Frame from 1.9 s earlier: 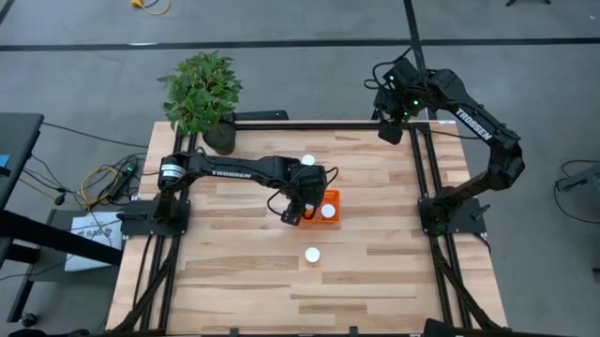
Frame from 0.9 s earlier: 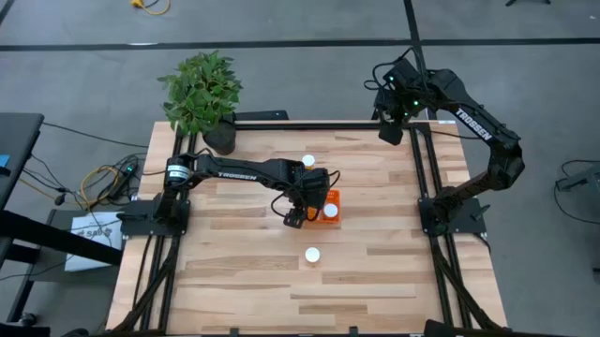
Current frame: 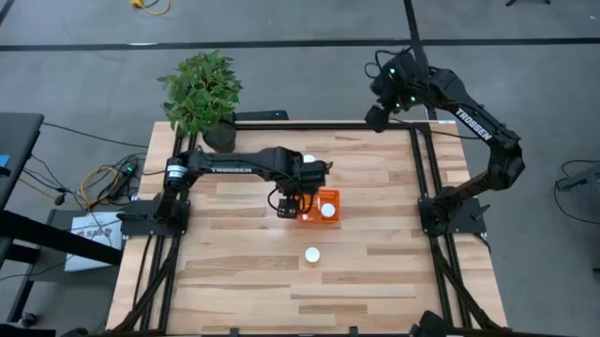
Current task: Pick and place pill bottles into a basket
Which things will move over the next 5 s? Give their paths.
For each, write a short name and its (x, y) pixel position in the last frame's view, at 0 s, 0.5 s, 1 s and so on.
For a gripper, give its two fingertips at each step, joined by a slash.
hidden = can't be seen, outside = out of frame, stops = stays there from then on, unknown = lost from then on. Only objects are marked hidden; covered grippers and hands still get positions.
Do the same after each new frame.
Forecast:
robot's left gripper: (293, 186)/(292, 202) (280, 171)/(283, 188) (269, 174)/(274, 189) (263, 176)/(267, 192) (262, 173)/(266, 189) (255, 171)/(258, 186) (247, 161)/(249, 177) (252, 174)/(250, 190) stops
robot's right gripper: (367, 113)/(376, 102) (343, 109)/(350, 96) (325, 139)/(326, 124) (318, 158)/(317, 144) (312, 158)/(312, 143) (308, 157)/(308, 143) (306, 157)/(306, 142) (305, 158)/(304, 143) (311, 163)/(310, 149) (311, 163)/(311, 149) (313, 169)/(312, 155)

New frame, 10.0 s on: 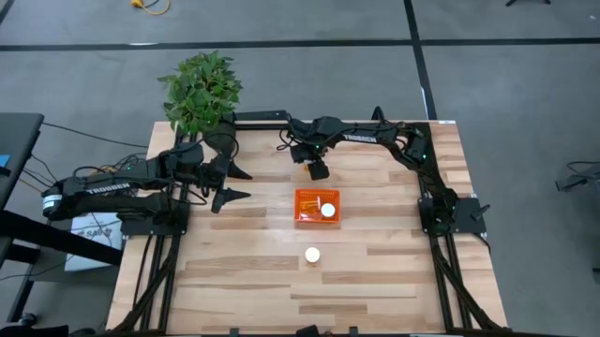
orange pill bottle with white cap: (308, 163) (309, 163) (311, 163) (314, 162) (319, 167) (328, 179) (333, 187) (330, 189) stops
robot's right gripper: (311, 167)/(309, 156) (312, 168)/(310, 157) (311, 164)/(308, 154) (315, 161)/(312, 150) (320, 171)/(316, 159) (337, 188)/(332, 177) (337, 195)/(332, 185) stops

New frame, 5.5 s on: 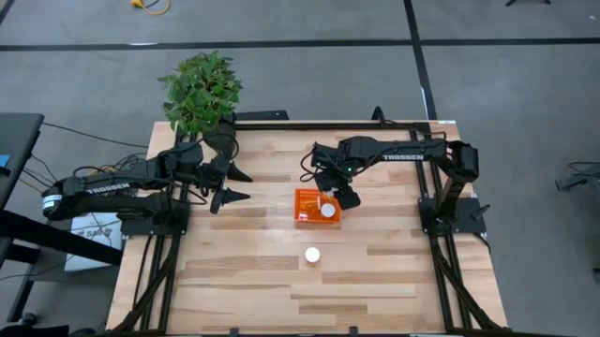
robot's left gripper: (253, 181)/(251, 196) (253, 181)/(251, 196) (253, 181)/(251, 196) (253, 181)/(251, 196) (253, 181)/(251, 196) (253, 181)/(251, 195) (252, 179)/(252, 192) (260, 190)/(260, 204) (262, 204)/(262, 218) stops
robot's right gripper: (334, 196)/(330, 186) (336, 198)/(332, 188) (336, 199)/(332, 189) (336, 200)/(331, 189) (336, 201)/(331, 190) (328, 185)/(325, 173) (334, 194)/(333, 180) (334, 216)/(333, 201) (337, 238)/(338, 224) (320, 261)/(321, 248) (311, 262)/(313, 245)

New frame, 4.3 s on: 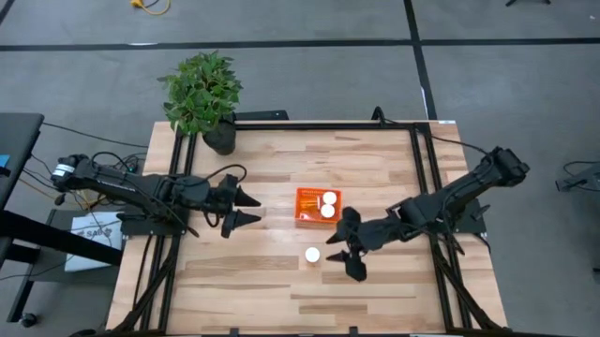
robot's right gripper: (326, 257)/(326, 243) (312, 261)/(316, 246) (315, 264)/(316, 247) (318, 263)/(318, 246) (316, 259)/(317, 242) (317, 261)/(316, 244) (317, 260)/(315, 242) (311, 262)/(309, 244) (309, 260)/(307, 243) (312, 254)/(311, 237) (316, 257)/(315, 236)

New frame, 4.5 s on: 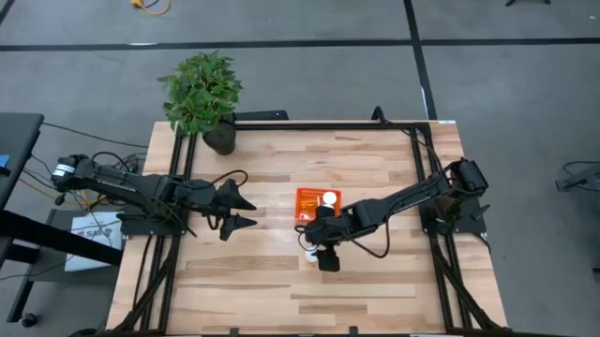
orange pill bottle with white cap: (312, 254) (311, 253) (311, 253) (302, 253) (293, 253) stops
robot's left gripper: (257, 209)/(257, 223) (257, 209)/(258, 222) (257, 208)/(258, 221) (256, 208)/(257, 221) (257, 209)/(258, 222) (257, 226)/(252, 241) (265, 227)/(261, 242) (282, 236)/(276, 252) (289, 231)/(281, 245) (293, 239)/(285, 253) (294, 238)/(286, 252)
robot's right gripper: (312, 254)/(311, 237) (316, 257)/(315, 236) (318, 261)/(314, 236) (318, 266)/(313, 243) (311, 264)/(306, 242) (308, 262)/(311, 240) (338, 258)/(338, 236) (361, 237)/(363, 215) (371, 210)/(380, 190) (379, 206)/(388, 187) (381, 206)/(389, 187)

